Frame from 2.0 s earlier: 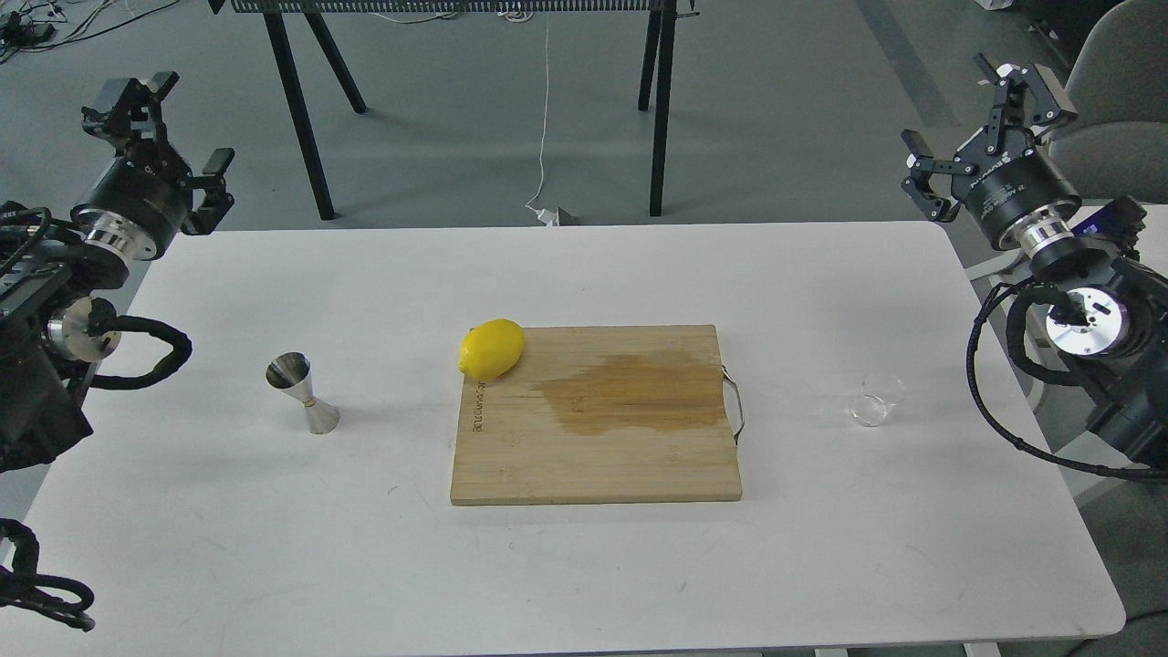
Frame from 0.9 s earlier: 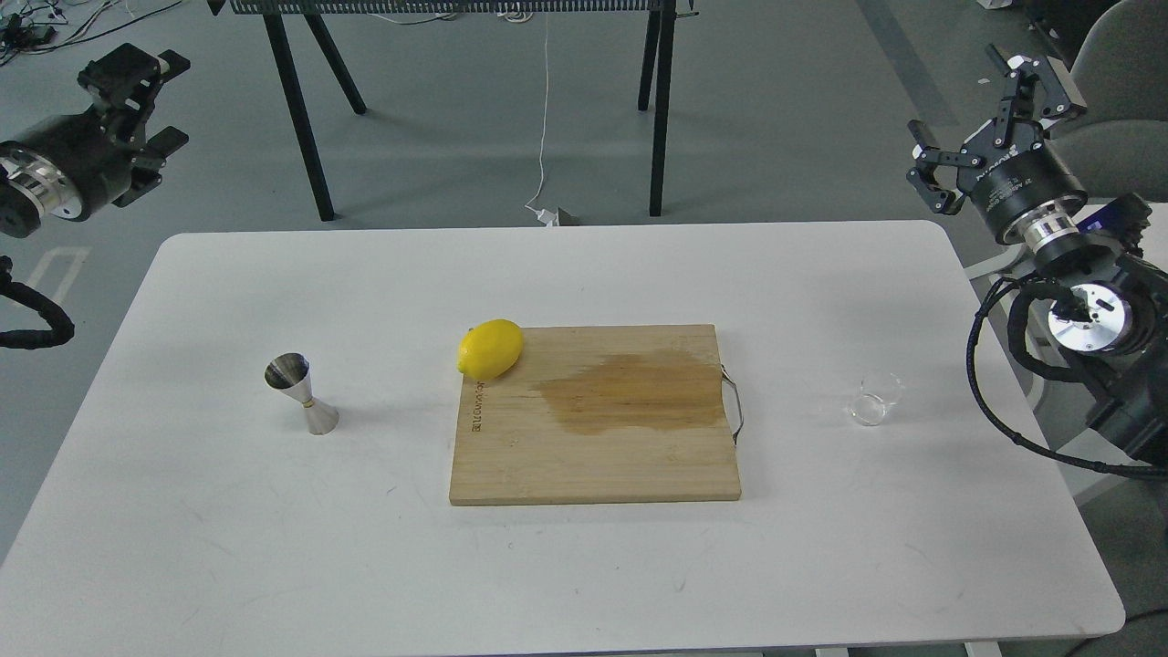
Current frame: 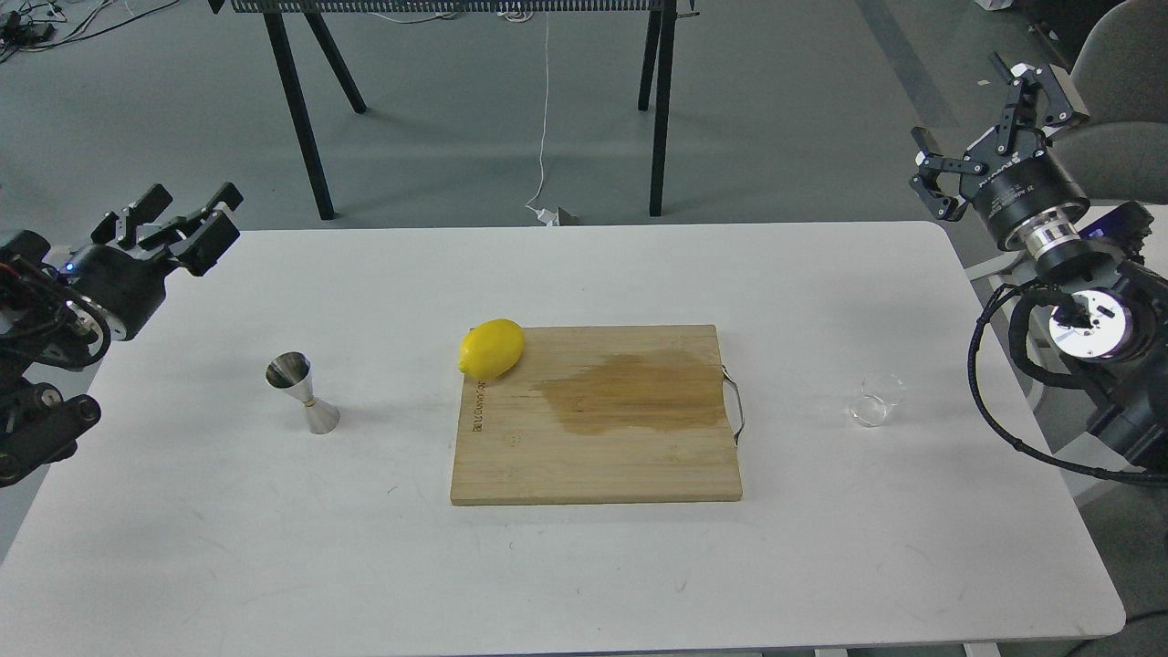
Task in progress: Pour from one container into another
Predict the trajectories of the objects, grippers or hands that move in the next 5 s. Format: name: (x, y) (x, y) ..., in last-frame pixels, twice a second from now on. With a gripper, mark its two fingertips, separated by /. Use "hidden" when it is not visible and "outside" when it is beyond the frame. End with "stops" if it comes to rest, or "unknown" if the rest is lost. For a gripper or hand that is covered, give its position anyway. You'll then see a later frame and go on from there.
robot's left gripper: (230, 184)/(163, 183) (293, 283)/(234, 284) (303, 320)/(246, 322) (325, 344)/(269, 344) (330, 361)/(274, 361) (346, 373)/(291, 373) (359, 379)/(306, 381) (350, 380)/(300, 382) (346, 382)/(307, 383) (345, 392)/(315, 392) (341, 390)/(321, 390)
robot's right gripper: (998, 56)/(924, 124) (997, 62)/(924, 129) (1000, 68)/(927, 135) (1000, 69)/(927, 136) (999, 79)/(927, 145) (999, 83)/(928, 149) (1002, 85)/(930, 150) (1001, 88)/(930, 153) stops

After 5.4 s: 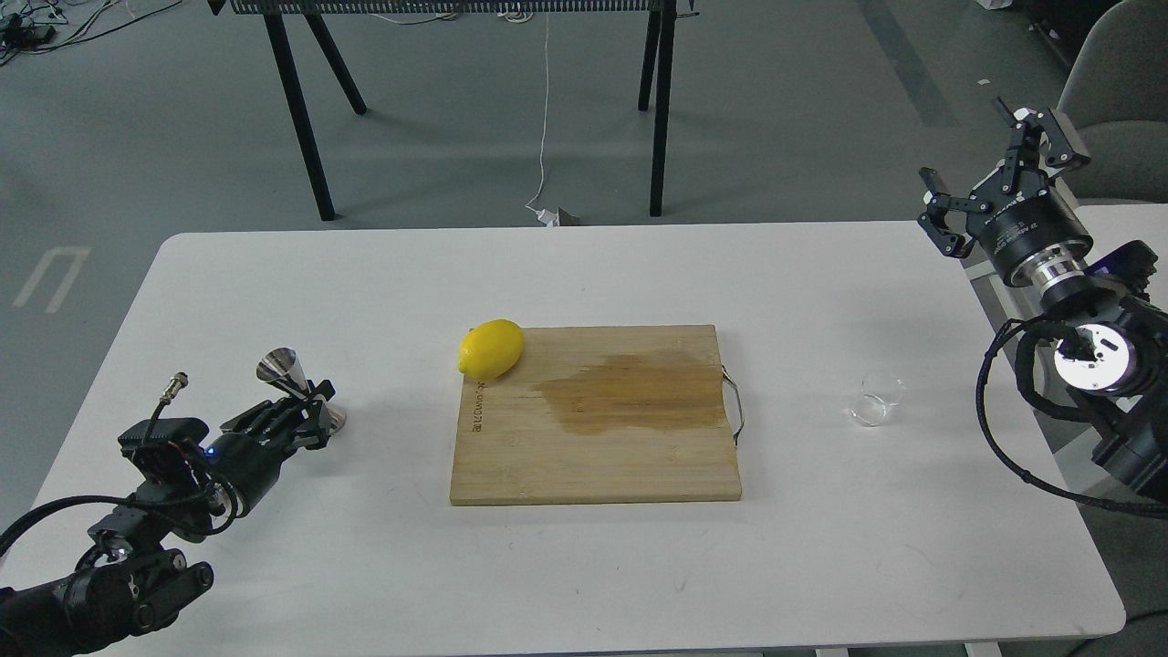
steel jigger: (303, 391) (299, 353) (313, 219) (431, 216) (584, 274) (566, 309) (576, 328) (601, 339) (599, 360) (596, 365) (591, 365)
robot's left gripper: (330, 393)/(319, 392) (327, 360)/(316, 359) (325, 238)/(313, 237) (479, 161)/(467, 158) (631, 261)/(621, 254) (561, 309)/(551, 303) (606, 335)/(597, 329) (627, 340)/(618, 333) (622, 373)/(613, 366) (622, 372)/(611, 364) (613, 370)/(601, 362)
robot's right gripper: (1001, 102)/(931, 166) (1001, 103)/(931, 167) (1015, 96)/(944, 160) (1034, 44)/(960, 115) (1008, 61)/(943, 133) (1008, 66)/(943, 138) (1010, 76)/(947, 147) (1006, 79)/(943, 150) (1001, 84)/(939, 154) stops

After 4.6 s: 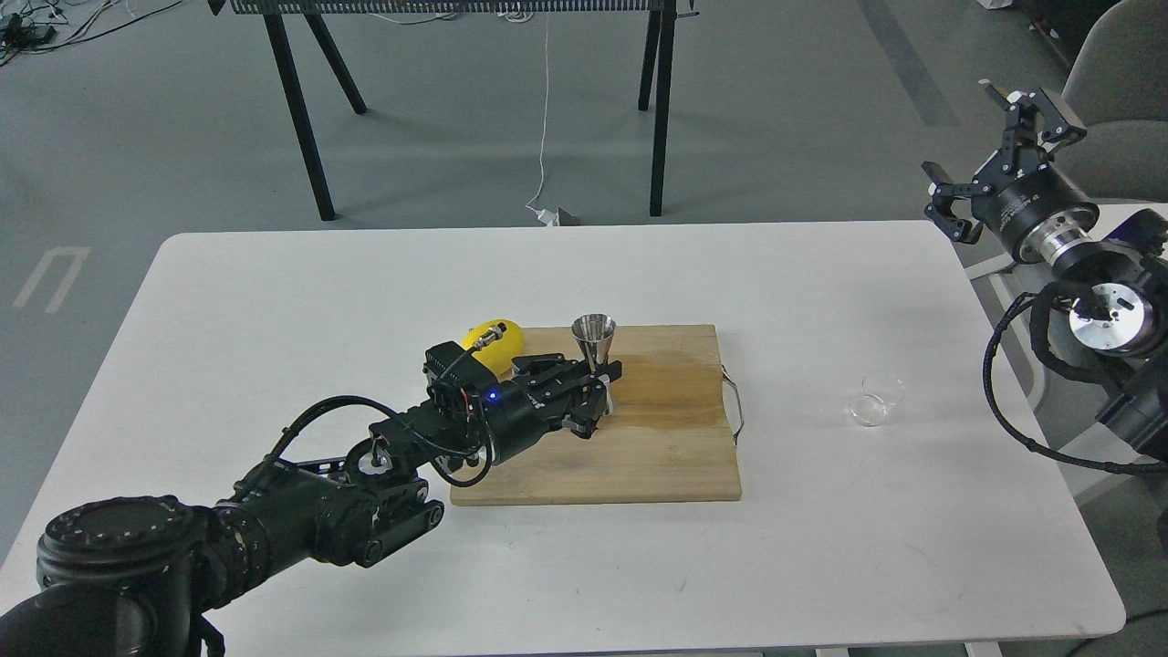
robot's left gripper: (620, 372)/(610, 364) (613, 371)/(601, 362) (616, 374)/(599, 361) (620, 382)/(594, 362) (635, 395)/(595, 365) (632, 400)/(591, 370) (629, 407)/(588, 378) (625, 400)/(584, 372) (622, 406)/(580, 380) (611, 400)/(568, 376) (580, 405)/(538, 382)
robot's right gripper: (995, 90)/(933, 159) (994, 91)/(933, 160) (995, 90)/(933, 159) (995, 91)/(934, 160) (995, 96)/(934, 165) (994, 103)/(933, 171) (995, 102)/(934, 170) (996, 103)/(935, 171) (996, 107)/(935, 175) stops

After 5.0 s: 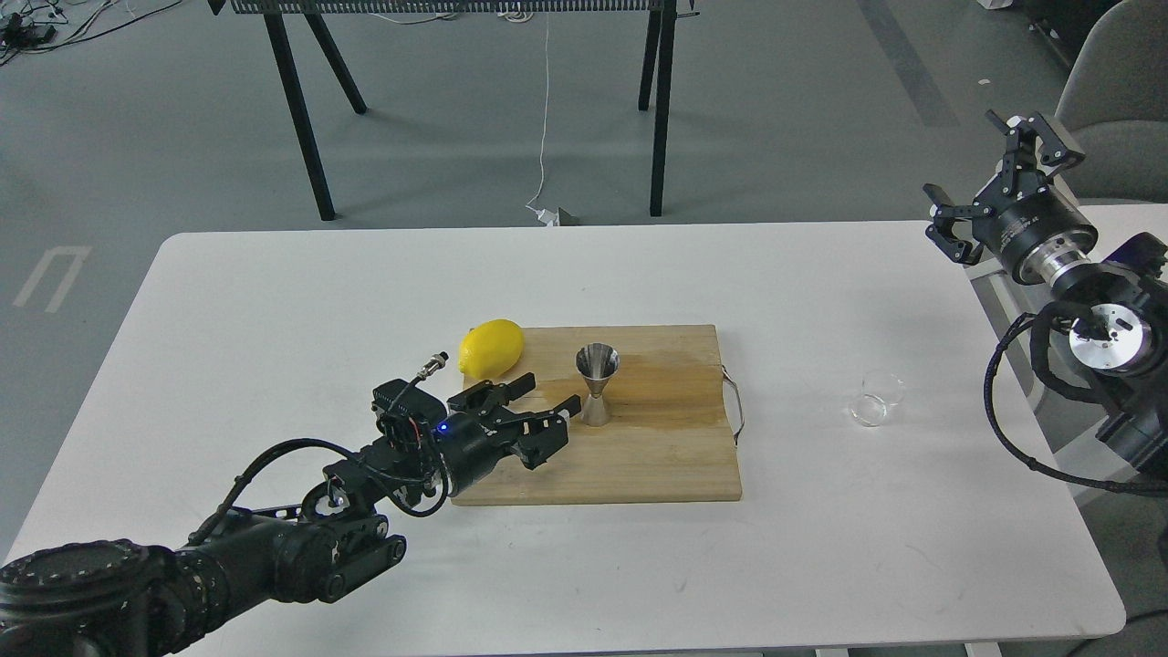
robot's left gripper: (579, 406)/(537, 383) (565, 394)/(524, 372) (463, 329)/(419, 313) (314, 180)/(277, 200) (332, 92)/(352, 153) (316, 109)/(343, 170) (317, 126)/(344, 187) (319, 143)/(344, 204) (318, 144)/(344, 205) (316, 151)/(342, 211) (313, 153)/(338, 214)
robot's right gripper: (995, 115)/(934, 182) (997, 120)/(937, 186) (997, 120)/(936, 186) (1019, 56)/(949, 132) outside/(1121, 139) outside/(1124, 361) (1061, 423)/(982, 443) (1006, 392)/(931, 410) (967, 395)/(896, 413) (954, 396)/(884, 413) (935, 392)/(866, 409)

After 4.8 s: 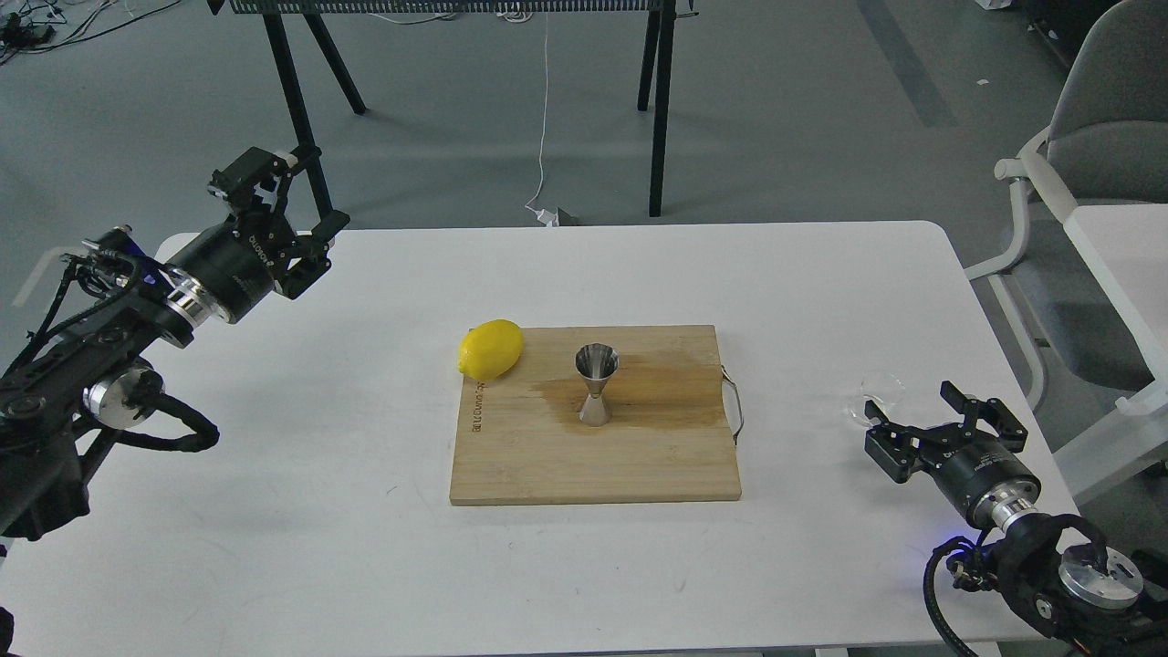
small clear glass cup: (876, 401) (876, 401) (876, 401) (876, 401) (876, 401) (878, 401) (880, 400) (877, 397) (857, 387) (817, 353) (766, 313)
robot's right gripper: (945, 389)/(875, 406) (935, 397)/(866, 413) (932, 392)/(863, 408) (924, 393)/(858, 408) (911, 394)/(851, 408) (902, 393)/(856, 403) (895, 392)/(858, 401) (891, 391)/(858, 400) (872, 382)/(840, 393) (833, 346)/(802, 366) (781, 296)/(756, 324)

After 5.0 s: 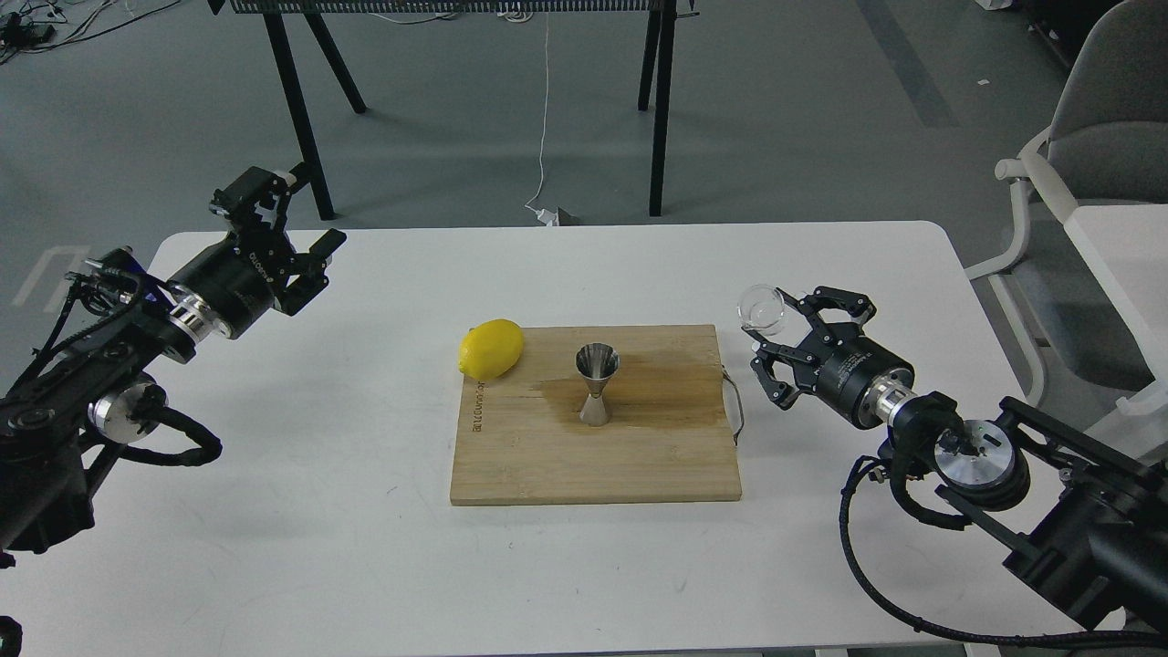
small clear glass cup: (765, 312) (721, 283) (683, 281) (657, 278) (624, 296) (617, 308) (619, 308) (621, 306) (626, 308) (617, 315) (608, 321)
robot's right gripper: (779, 295)/(753, 323) (743, 266)/(720, 297) (698, 257)/(680, 292) (669, 251)/(654, 287) (628, 271)/(619, 308) (624, 280)/(616, 318) (618, 293)/(614, 331) (613, 279)/(613, 316) (629, 274)/(632, 312) (615, 291)/(622, 327) (608, 289)/(618, 324)

